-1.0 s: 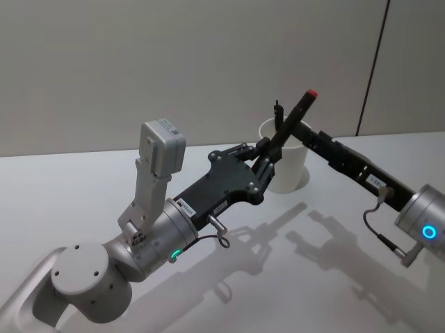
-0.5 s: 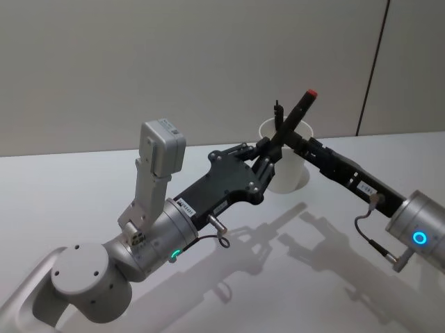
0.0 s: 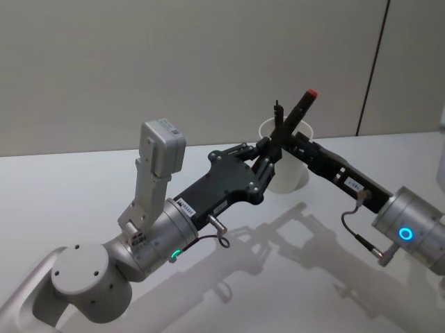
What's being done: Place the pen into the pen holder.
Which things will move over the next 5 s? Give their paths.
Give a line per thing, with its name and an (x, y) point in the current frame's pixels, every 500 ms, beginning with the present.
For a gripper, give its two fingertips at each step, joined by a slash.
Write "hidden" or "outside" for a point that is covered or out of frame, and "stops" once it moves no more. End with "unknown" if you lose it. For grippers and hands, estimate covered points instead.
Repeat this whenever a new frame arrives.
black marker pen with red ends: (283, 135) (283, 135) (283, 135) (283, 135) (283, 135) (284, 135) (284, 135) (284, 135) (302, 122) (314, 108) (312, 100)
robot's left gripper: (270, 146)/(278, 152) (270, 146)/(278, 152) (270, 146)/(278, 152) (270, 146)/(278, 152) (270, 146)/(278, 152) (270, 146)/(278, 152) (267, 142)/(283, 154) (258, 135)/(294, 161) stops
robot's right gripper: (276, 130)/(297, 135) (270, 121)/(291, 127) (267, 112)/(289, 120) (267, 109)/(287, 116) (271, 109)/(282, 114) (275, 111)/(280, 113) (276, 111)/(281, 113) (276, 112)/(280, 113) (289, 101)/(294, 102) (322, 70)/(327, 70) (326, 50)/(333, 48)

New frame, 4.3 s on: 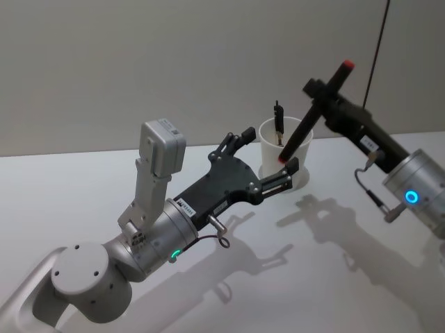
black marker pen with red ends: (315, 112) (313, 104) (311, 96) (309, 87) (292, 119) (275, 151) stops
robot's left gripper: (255, 134)/(296, 163) (255, 134)/(296, 163) (255, 134)/(296, 163) (255, 134)/(296, 163) (255, 134)/(296, 163) (255, 134)/(296, 163) (255, 134)/(296, 163) (255, 134)/(296, 163) (246, 133)/(287, 161) (215, 125)/(258, 150) (187, 118)/(232, 140)
robot's right gripper: (311, 83)/(316, 83) (329, 55)/(335, 53) (318, 52)/(325, 49) (297, 66)/(305, 63) (283, 78)/(294, 72) (270, 85)/(298, 70) (276, 79)/(314, 61) (303, 64)/(343, 49) (309, 75)/(350, 60) (320, 107)/(363, 93) (333, 137)/(378, 122)

